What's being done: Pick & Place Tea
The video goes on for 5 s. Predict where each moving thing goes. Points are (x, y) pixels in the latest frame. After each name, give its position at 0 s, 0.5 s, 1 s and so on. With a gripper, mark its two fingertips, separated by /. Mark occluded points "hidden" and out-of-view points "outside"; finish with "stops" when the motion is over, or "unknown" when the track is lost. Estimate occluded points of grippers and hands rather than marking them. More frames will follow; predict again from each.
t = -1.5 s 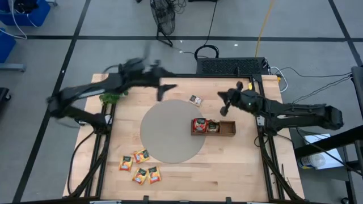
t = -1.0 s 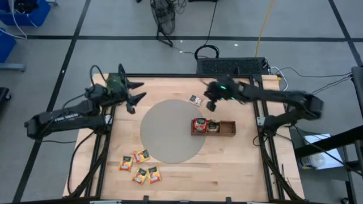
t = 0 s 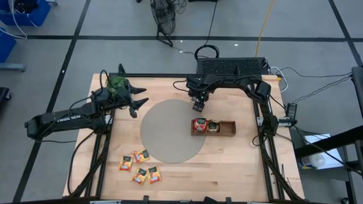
green and white tea packet: (196, 100) (204, 101) (212, 102) (218, 101) (215, 98) (214, 95) (215, 93) (214, 93) (211, 97) (207, 104) (202, 110)
robot's left gripper: (147, 89)/(149, 98) (147, 89)/(149, 98) (147, 89)/(149, 98) (147, 89)/(149, 98) (146, 88)/(148, 97) (156, 84)/(158, 90) (198, 93)/(201, 101) (211, 95)/(215, 102) (209, 91)/(213, 97) (213, 95)/(213, 96) (196, 91)/(196, 92)
robot's right gripper: (200, 107)/(203, 100) (200, 98)/(200, 97) (206, 112)/(206, 111) (219, 104)/(220, 103) (212, 101)/(213, 101) (213, 99)/(213, 98) (215, 96)/(216, 95) (213, 97)/(214, 97) (213, 97)/(214, 97) (213, 97)/(214, 97) (210, 101)/(213, 98)

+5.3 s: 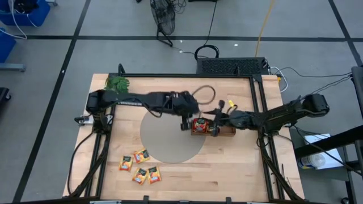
green and white tea packet: (200, 114) (200, 115) (201, 116) (200, 118) (204, 121) (210, 123) (212, 124) stops
robot's left gripper: (195, 111)/(195, 111) (194, 114)/(194, 114) (196, 119)/(196, 119) (196, 119)/(196, 119) (197, 117)/(197, 118) (193, 102)/(193, 107) (194, 100)/(195, 105) (194, 100)/(195, 104) (193, 97)/(194, 102) (193, 98)/(194, 102) (160, 115)/(162, 120)
robot's right gripper: (202, 114)/(203, 110) (201, 119)/(202, 115) (201, 118)/(201, 114) (198, 122)/(198, 120) (199, 117)/(199, 117) (212, 129)/(212, 129) (214, 128)/(214, 128) (214, 131)/(214, 131) (213, 131)/(213, 131) (213, 132)/(214, 127) (221, 127)/(221, 119)

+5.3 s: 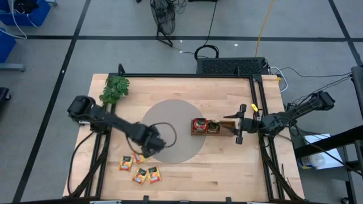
yellow tea packet: (141, 156) hidden hidden hidden hidden hidden hidden (142, 150) (160, 127) (181, 114) (185, 115)
robot's left gripper: (142, 137)/(146, 144) (134, 153)/(138, 161) (137, 153)/(142, 161) (146, 152)/(146, 153) (149, 154)/(149, 154) (144, 153)/(146, 162) (144, 156)/(145, 165) (146, 161)/(146, 163) (161, 128)/(161, 128) (188, 119)/(187, 119) (187, 120)/(187, 121)
robot's right gripper: (222, 125)/(223, 118) (222, 126)/(223, 118) (222, 126)/(222, 119) (221, 127)/(222, 119) (221, 126)/(222, 119) (221, 127)/(222, 120) (221, 127)/(222, 120) (221, 127)/(221, 120) (218, 123)/(219, 116) (204, 118)/(204, 112) (194, 117)/(192, 112)

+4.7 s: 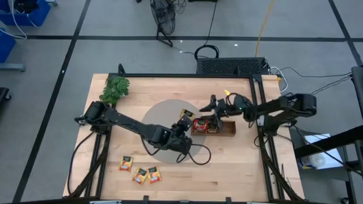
yellow tea packet: (187, 116) (184, 115) (183, 113) (184, 116) (185, 115) (186, 113) (187, 111) (218, 119) (220, 120) (223, 121) (225, 122)
robot's left gripper: (189, 120)/(189, 120) (186, 120)/(186, 120) (186, 118)/(186, 118) (185, 121)/(185, 121) (187, 120)/(186, 121) (188, 120)/(187, 121) (184, 116)/(186, 125) (173, 105)/(176, 114) (170, 102)/(174, 110) stops
robot's right gripper: (201, 116)/(199, 111) (193, 119)/(191, 113) (193, 118)/(190, 113) (193, 116)/(191, 111) (191, 118)/(189, 113) (189, 115)/(189, 115) (190, 109)/(190, 109) (221, 119)/(221, 119) (231, 122)/(231, 122) (227, 126)/(227, 126) (227, 122)/(227, 122)

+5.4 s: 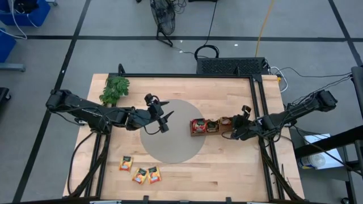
robot's left gripper: (170, 101)/(175, 110) (170, 102)/(175, 110) (170, 102)/(175, 110) (170, 101)/(175, 110) (170, 101)/(175, 110) (171, 101)/(175, 110) (171, 101)/(175, 110) (172, 101)/(176, 110) (163, 114)/(166, 122) (125, 153)/(133, 155) (123, 165)/(131, 167)
robot's right gripper: (228, 119)/(228, 119) (227, 118)/(229, 115) (223, 120)/(225, 116) (226, 127)/(226, 127) (224, 129)/(224, 129) (223, 126)/(223, 126) (222, 126)/(222, 126) (208, 124)/(208, 124) stops

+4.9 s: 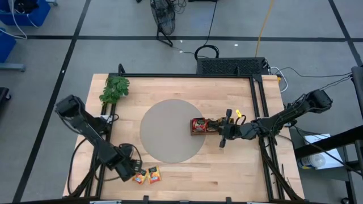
yellow tea packet: hidden (126, 163) (125, 163) (160, 144) (188, 130) (201, 127) (202, 126) (203, 125) (211, 123) (220, 121) (226, 121)
robot's left gripper: (124, 165)/(132, 167) (121, 165)/(129, 167) (129, 165)/(130, 165) (152, 139)/(152, 139) (188, 139)/(188, 139) (193, 131)/(193, 131) (194, 129)/(194, 129) (194, 128)/(194, 128) (194, 127)/(194, 128) (190, 124)/(190, 124) (191, 123)/(191, 123)
robot's right gripper: (208, 124)/(208, 124) (209, 124)/(209, 124) (210, 123)/(210, 123) (210, 122)/(210, 122) (208, 128)/(208, 128) (203, 129)/(203, 122) (202, 130)/(202, 125) (203, 128)/(203, 128) (212, 121)/(212, 121) (225, 122)/(225, 122) (232, 122)/(232, 122)

